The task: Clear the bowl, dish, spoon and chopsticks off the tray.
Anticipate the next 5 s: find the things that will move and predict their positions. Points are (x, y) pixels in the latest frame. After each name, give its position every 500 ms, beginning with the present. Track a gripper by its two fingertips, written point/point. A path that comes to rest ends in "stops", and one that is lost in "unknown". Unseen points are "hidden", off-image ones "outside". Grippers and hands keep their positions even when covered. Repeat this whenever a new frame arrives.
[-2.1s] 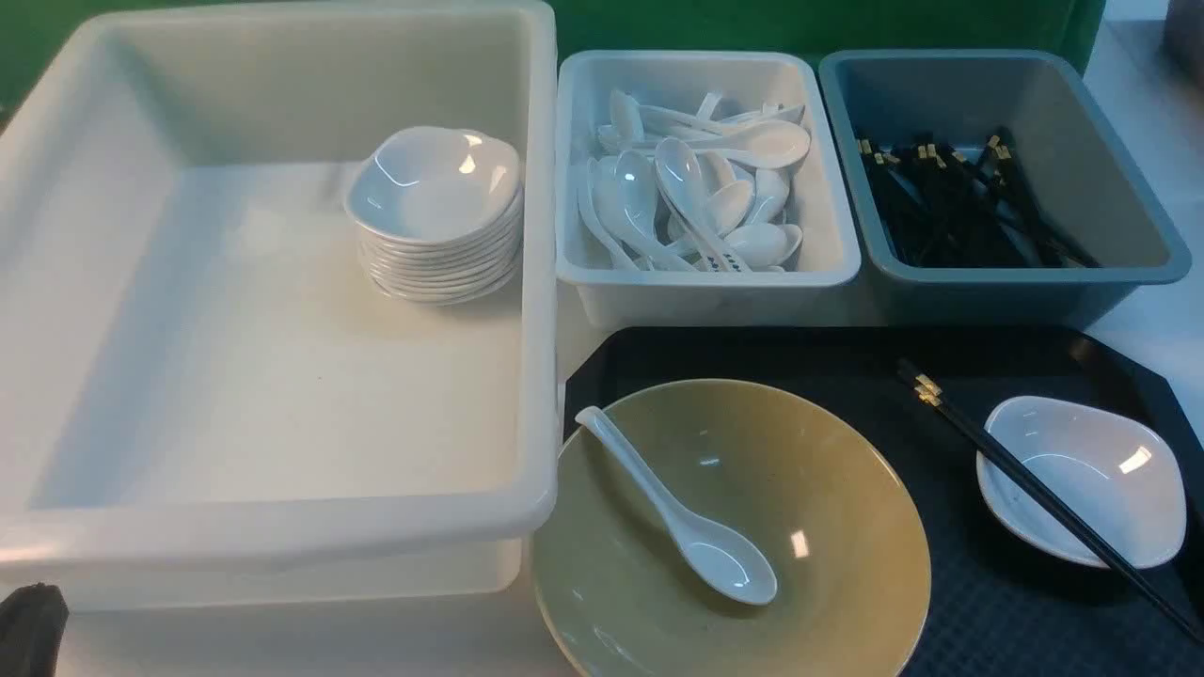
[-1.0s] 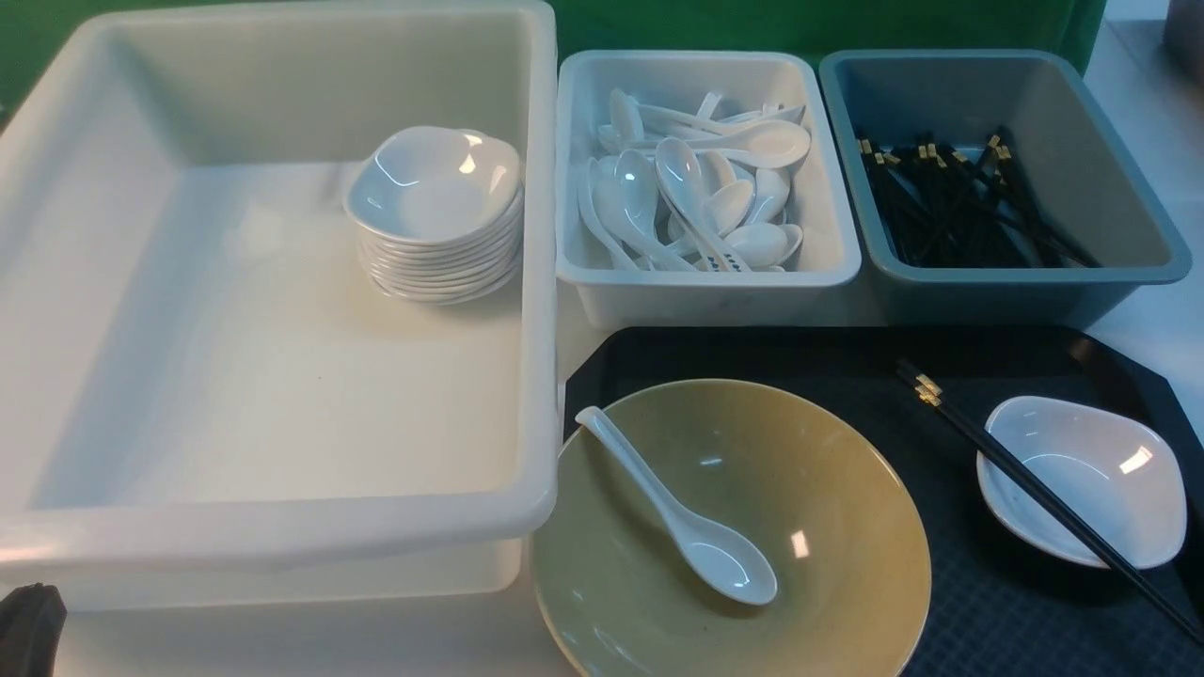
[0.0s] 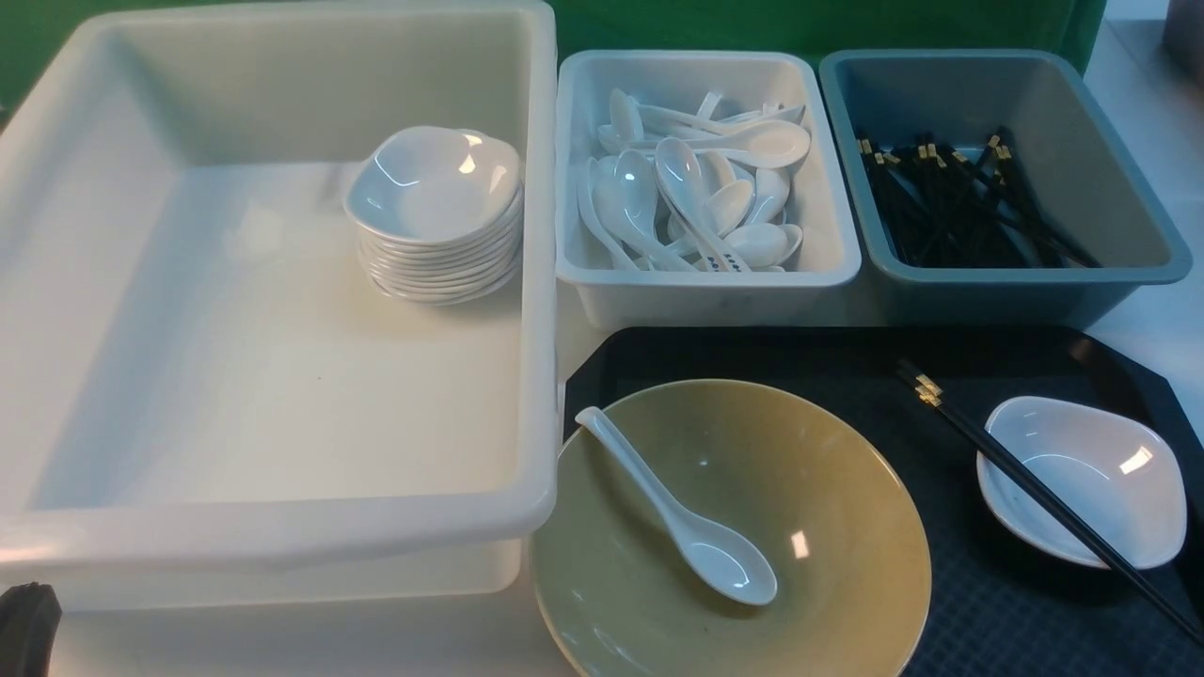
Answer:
pair of black chopsticks: (1055, 506) (1055, 506) (1055, 506) (1055, 506) (1055, 506) (1056, 507) (1060, 492) (1063, 376) (1017, 160) (975, 164) (950, 199)
robot's left gripper: (39, 610)/(39, 610) (109, 567)/(109, 567) (14, 474)/(14, 473) outside (413, 429)/(413, 430) (615, 506)/(615, 506) (648, 463)/(648, 463) (651, 451)/(651, 452) (777, 305)/(777, 305) (609, 227)/(609, 227) (369, 394)/(369, 394)
robot's right gripper: outside outside outside outside (1116, 457)/(1153, 428) (1027, 505)/(1071, 461) (1020, 498)/(1037, 481) (1051, 346)/(1069, 333) (1013, 10)/(1035, 10) (952, 156)/(1006, 150) (843, 246)/(894, 210)

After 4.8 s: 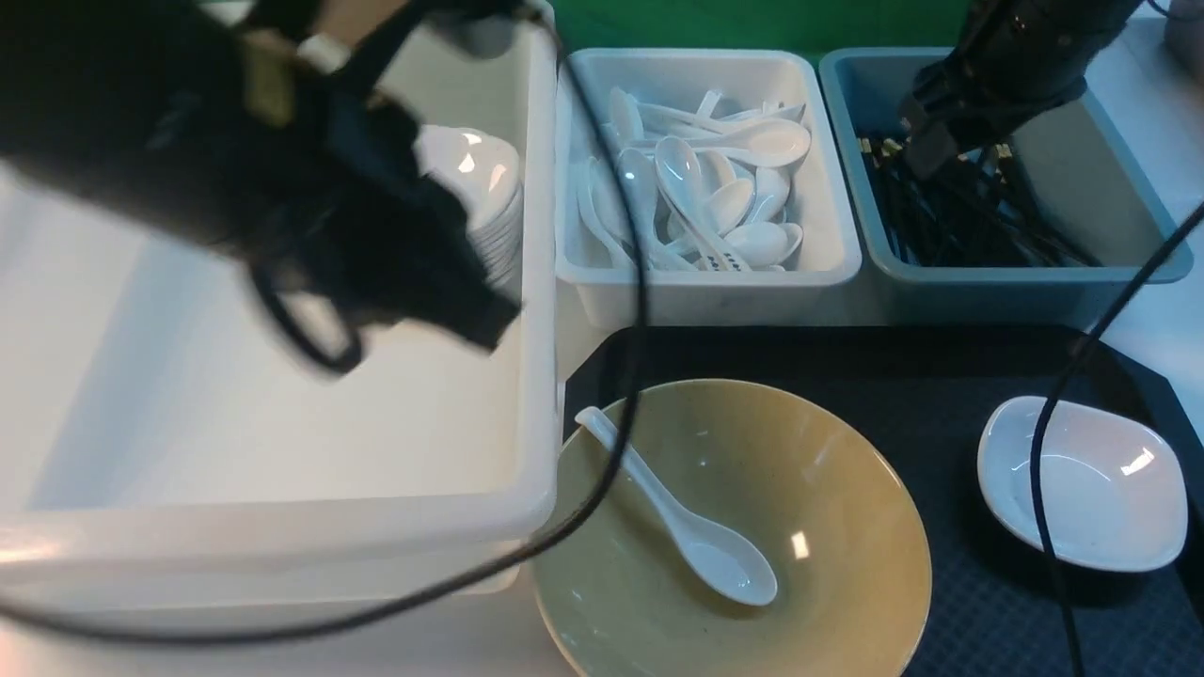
tan bowl: (730, 545) (730, 545) (730, 545) (730, 545) (730, 545) (730, 545) (730, 545) (741, 551) (647, 514) (393, 413) (139, 312)
white soup spoon: (690, 523) (690, 523) (690, 523) (698, 433) (712, 285) (720, 168) (706, 180) stops
robot's left gripper: (472, 273)/(472, 273) (339, 480)/(339, 480) (347, 484)/(347, 484) (362, 460)/(362, 461) (414, 455)/(414, 455) (474, 452)/(475, 452) (618, 269)/(650, 294) (675, 350)/(711, 404) (728, 405)/(732, 409) (410, 49)/(413, 49) outside
robot's right gripper: (916, 168)/(972, 143) (709, 475)/(749, 418) (635, 513)/(674, 461) (636, 516)/(650, 495) (675, 95)/(697, 79) (694, 59)/(761, 46) (868, 69)/(925, 21) (1155, 200)/(1197, 157) (1111, 193)/(1147, 159) (963, 138)/(971, 127) (776, 80)/(780, 74)

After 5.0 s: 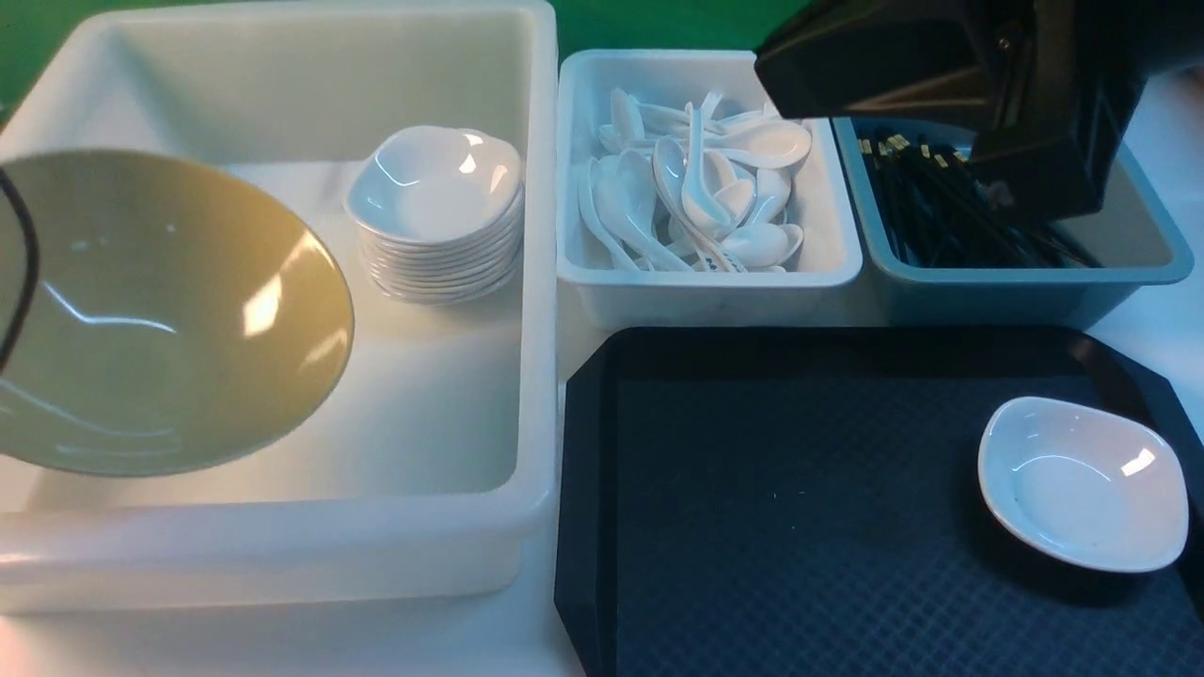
tan bowl: (139, 312) (167, 355) (149, 374) (157, 374) stops
small white dish: (1082, 483) (1082, 483) (1082, 483) (1082, 483) (1082, 483) (1082, 483) (1038, 468) (648, 169) (449, 75) (429, 161) (433, 183)
robot's left gripper: outside (17, 370)/(22, 366) outside/(48, 324) (222, 163)/(309, 176) (841, 333)/(910, 372) (957, 422)/(1020, 454) (1025, 437)/(1029, 439) outside (314, 64)/(316, 64) (353, 154)/(392, 158) (241, 33)/(312, 45)
robot's right gripper: (776, 80)/(780, 74) (779, 86)/(782, 79) (812, 86)/(816, 79) (995, 178)/(999, 172) outside outside outside outside (585, 55)/(590, 50) (638, 111)/(642, 105) (703, 88)/(709, 81)

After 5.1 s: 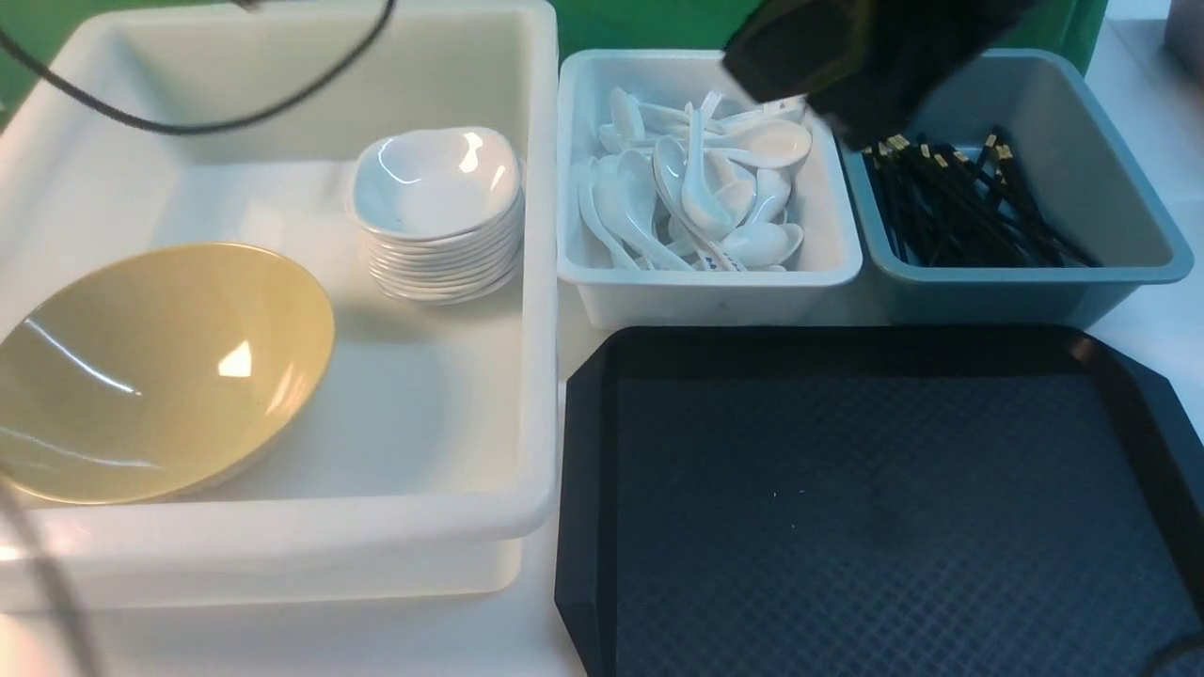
robot's left gripper: outside outside outside outside outside outside outside outside outside (32, 597)/(33, 597) (49, 610)/(49, 610)
robot's right gripper: (752, 72)/(757, 65) (947, 234)/(955, 222) (1166, 239)/(1179, 224) (1149, 267)/(1164, 248) (1174, 301)/(1192, 282) outside outside stops

